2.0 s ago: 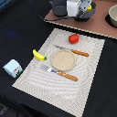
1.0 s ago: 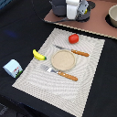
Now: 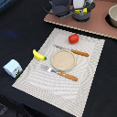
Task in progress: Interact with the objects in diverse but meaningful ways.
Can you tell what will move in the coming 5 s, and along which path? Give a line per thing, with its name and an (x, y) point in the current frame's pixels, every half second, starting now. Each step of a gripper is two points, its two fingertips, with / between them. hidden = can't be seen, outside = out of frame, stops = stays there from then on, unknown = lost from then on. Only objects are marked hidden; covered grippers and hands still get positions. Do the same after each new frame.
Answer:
red toy tomato: (74, 39) (74, 39) (74, 39) (74, 39) (74, 39) (74, 39) (74, 39) (74, 39) (74, 39) (74, 39) (76, 35)
gripper: (83, 12)/(87, 4) (88, 7)/outside (86, 17)/(95, 9) (81, 26)/(90, 17) (82, 28)/(87, 18) (82, 33)/(81, 22) (80, 37)/(77, 26) (77, 40)/(75, 30) (76, 42)/(74, 32) (75, 40)/(74, 34) (79, 38)/(78, 32)

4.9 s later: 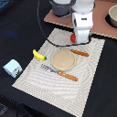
red toy tomato: (76, 38) (80, 23) (79, 10) (73, 1) hidden hidden (62, 0) (60, 1) (59, 4) (58, 6) (58, 5)
gripper: (77, 39)/(76, 33) (82, 26)/(82, 20) (82, 9)/(81, 3) outside outside outside outside outside outside outside outside

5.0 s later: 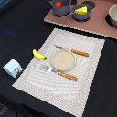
gripper: outside outside (51, 6)/outside (41, 18)/(48, 8) (30, 30)/(40, 20) (16, 42)/(29, 31) (2, 55)/(18, 43) outside/(15, 51) (0, 68)/(16, 56) (2, 72)/(17, 60) (3, 74)/(18, 62)

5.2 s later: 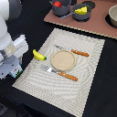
light blue milk carton: (13, 68) (12, 70) (12, 70) (26, 56) (41, 44) (55, 36) (67, 31) (73, 28) (74, 32) (72, 36) (71, 38)
gripper: (4, 74)/(18, 62) (6, 72)/(16, 64) (7, 71)/(17, 64) (18, 58)/(27, 49) (38, 44)/(45, 35) (54, 36)/(58, 28) (66, 32)/(69, 24) (74, 29)/(76, 22) (75, 33)/(77, 26) (72, 38)/(75, 31) (71, 41)/(75, 31)

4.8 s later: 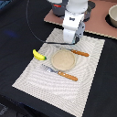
gripper: (71, 41)/(75, 31) (77, 39)/(81, 28) (81, 31)/(85, 20) (81, 31)/(85, 19) (81, 31)/(85, 20) (79, 33)/(84, 22) (72, 36)/(80, 26) (65, 39)/(75, 29) (60, 43)/(71, 34) (51, 48)/(63, 39) (42, 48)/(55, 40)

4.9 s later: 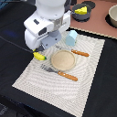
yellow toy banana: (39, 56) (39, 56) (39, 56) (39, 56) (39, 56) (39, 56) (39, 56) (39, 56) (39, 55) (39, 53) (39, 47)
gripper: (43, 48)/(56, 40) (38, 50)/(51, 42) (35, 52)/(47, 43) (32, 54)/(43, 45) (31, 55)/(43, 46) (32, 58)/(43, 48) (32, 58)/(44, 49) (32, 58)/(44, 49) (37, 55)/(40, 53) (36, 54)/(39, 52) (35, 46)/(38, 44)

